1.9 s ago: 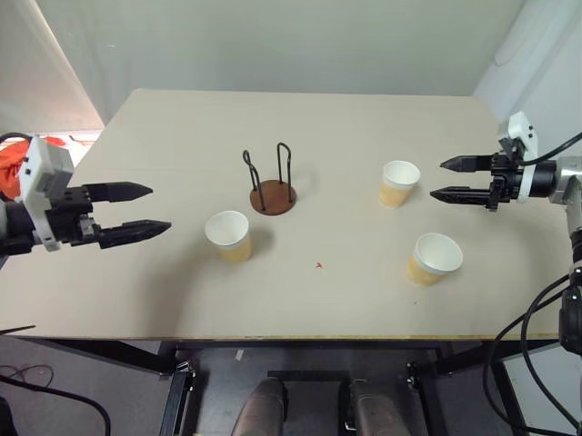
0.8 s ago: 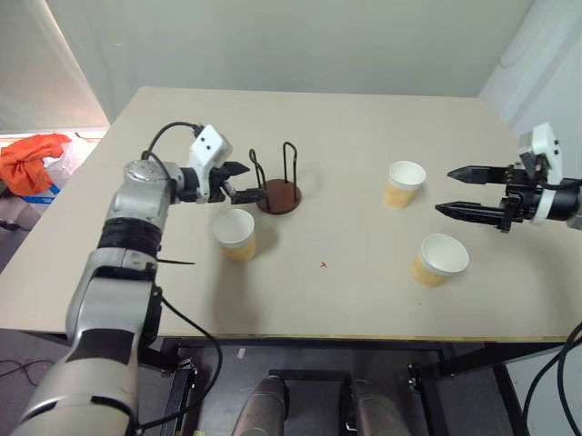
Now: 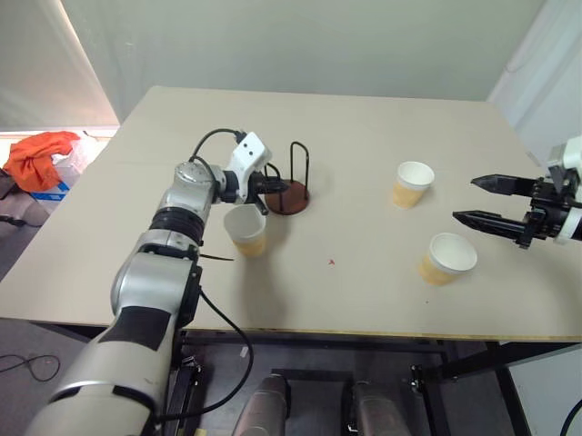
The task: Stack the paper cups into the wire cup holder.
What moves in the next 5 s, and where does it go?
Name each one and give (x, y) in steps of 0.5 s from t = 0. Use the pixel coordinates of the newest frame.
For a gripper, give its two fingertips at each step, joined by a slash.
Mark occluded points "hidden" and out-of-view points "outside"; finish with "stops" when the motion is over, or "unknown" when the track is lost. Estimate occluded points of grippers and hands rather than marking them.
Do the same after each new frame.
wire cup holder with wooden base: (286, 184) (322, 171) (354, 234) (346, 247) (340, 255) (337, 255) (336, 255) (328, 255) stops
yellow and white paper cup: (447, 260) (455, 261) (452, 261) (450, 261) (450, 262) (448, 260) (444, 254) (399, 172) (358, 192) (340, 222) (330, 243)
yellow and white paper cup: (413, 184) (418, 184) (416, 185) (414, 185) (413, 185) (410, 185) (409, 185) (400, 183) stops
yellow and white paper cup: (246, 231) (250, 232) (251, 233) (249, 234) (248, 234) (244, 236) (242, 236) (234, 238) stops
left gripper: (286, 183)/(289, 187) (316, 169)/(319, 173) (346, 233)/(350, 238) (341, 237)/(344, 259) (320, 239)/(319, 279) (268, 191)/(270, 243) (267, 195)/(272, 248) (254, 191)/(262, 243) (244, 195)/(254, 247) (242, 168)/(260, 218) (244, 141)/(270, 185)
right gripper: (470, 182)/(452, 214) (469, 176)/(450, 209) (428, 216)/(420, 256) (423, 222)/(416, 261) (429, 226)/(421, 264) (450, 244)/(441, 280) (452, 250)/(437, 267) (419, 175)/(397, 194) (372, 195)/(359, 214) (362, 151)/(355, 182) (379, 113)/(371, 149)

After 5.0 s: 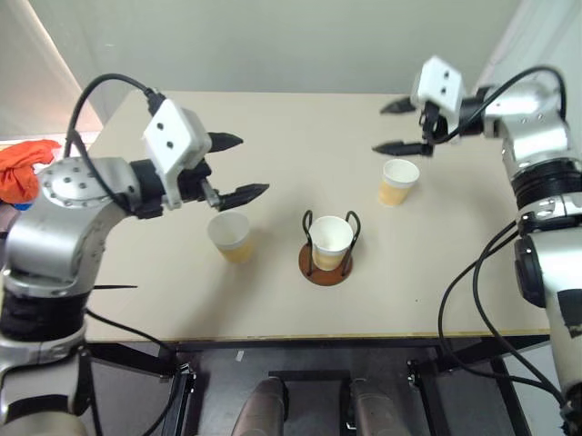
yellow and white paper cup: (398, 182) (396, 182) (398, 182) (348, 141) (337, 187) (328, 221) (323, 236) (324, 237) (324, 237) (333, 238) (335, 238)
yellow and white paper cup: (231, 238) (226, 241) (227, 239) (224, 241) (223, 239) (223, 239) (224, 239) (226, 238) (227, 238) (248, 183) (309, 169)
left gripper: (244, 141)/(270, 185) (250, 154)/(276, 195) (248, 154)/(273, 197) (226, 157)/(251, 202) (230, 165)/(253, 211) (231, 169)/(254, 214) (229, 180)/(249, 222) (230, 212)/(243, 242) (231, 243)/(237, 261) (241, 187)/(257, 211) (293, 169)/(311, 200)
right gripper: (379, 113)/(371, 149) (392, 163)/(381, 189) (396, 178)/(388, 190) (363, 137)/(351, 153) (351, 184)/(343, 200) (338, 202)/(345, 228) (324, 189)/(342, 234) (319, 175)/(327, 221) (314, 160)/(313, 208) (383, 204)/(379, 249) (463, 234)/(451, 281)

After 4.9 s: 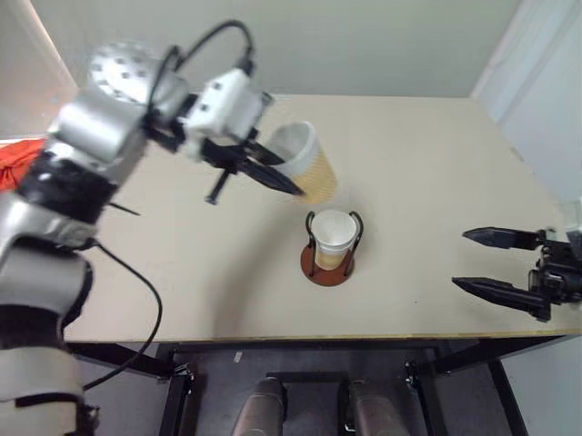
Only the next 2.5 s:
wire cup holder with wooden base: (329, 253) (339, 256) (344, 256) (339, 256) (335, 256) (330, 252)
yellow and white paper cup: (332, 244) (344, 248) (349, 249) (344, 248) (340, 247) (333, 244)
yellow and white paper cup: (333, 237) (346, 241) (351, 241) (345, 242) (341, 241) (334, 237)
yellow and white paper cup: (302, 163) (336, 197) (349, 223) (347, 233) (342, 233) (335, 230)
left gripper: (286, 163)/(306, 194) (325, 196)/(334, 223) (345, 205)/(334, 231) (301, 195)/(290, 222) (190, 202)/(195, 227) (138, 217)/(150, 240)
right gripper: (462, 234)/(451, 280) (469, 234)/(451, 283) (469, 234)/(449, 282) (448, 214)/(435, 259) (425, 190)/(420, 229) (417, 183)/(414, 217)

